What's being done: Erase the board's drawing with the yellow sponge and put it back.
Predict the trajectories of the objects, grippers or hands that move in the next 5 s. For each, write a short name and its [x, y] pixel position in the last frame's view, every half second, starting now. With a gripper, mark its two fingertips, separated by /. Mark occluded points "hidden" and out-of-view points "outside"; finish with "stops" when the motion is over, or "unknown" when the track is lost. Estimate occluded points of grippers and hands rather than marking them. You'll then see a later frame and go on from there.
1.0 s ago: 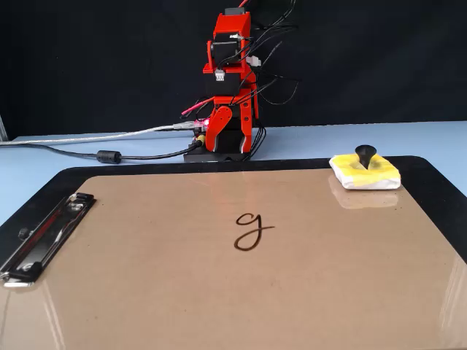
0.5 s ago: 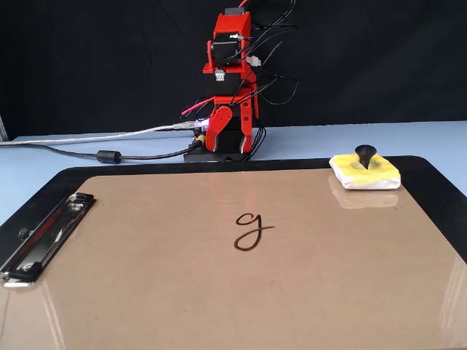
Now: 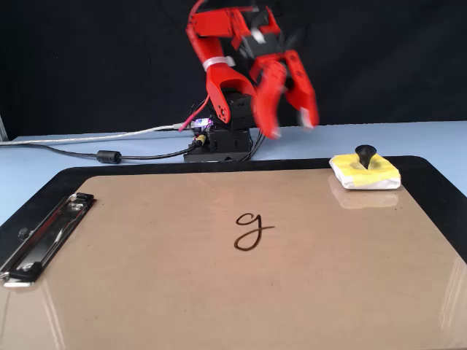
yellow sponge with black knob: [365, 171] [365, 171] [366, 172] [357, 165] [334, 145] [242, 171] [242, 219] [239, 195] [239, 226] [236, 199] [241, 199]
red robot gripper: [276, 137]/[309, 128] [343, 165]/[368, 144] [363, 172]/[382, 154] [365, 166]/[380, 153] [343, 142]/[358, 136] [235, 177]/[249, 175] [234, 224]/[250, 222] [232, 198]/[246, 197] [231, 231]/[246, 229] [227, 204]/[242, 202] [233, 203]/[247, 201]

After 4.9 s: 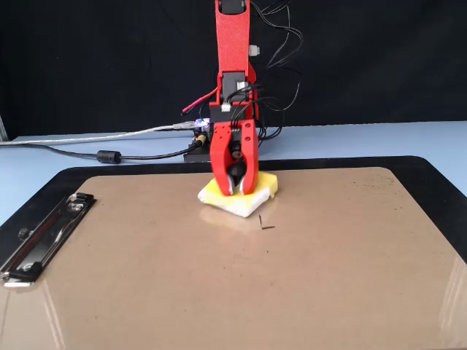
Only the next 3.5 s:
yellow sponge with black knob: [238, 191] [254, 230] [277, 225] [263, 192] [311, 185] [379, 165] [377, 174] [377, 174]
red robot gripper: [229, 195]/[243, 193] [248, 235]/[264, 233] [275, 231]/[291, 228] [261, 198]/[275, 196] [312, 190]/[328, 184] [389, 168]/[402, 156] [357, 161]/[382, 146] [249, 128]/[282, 125]

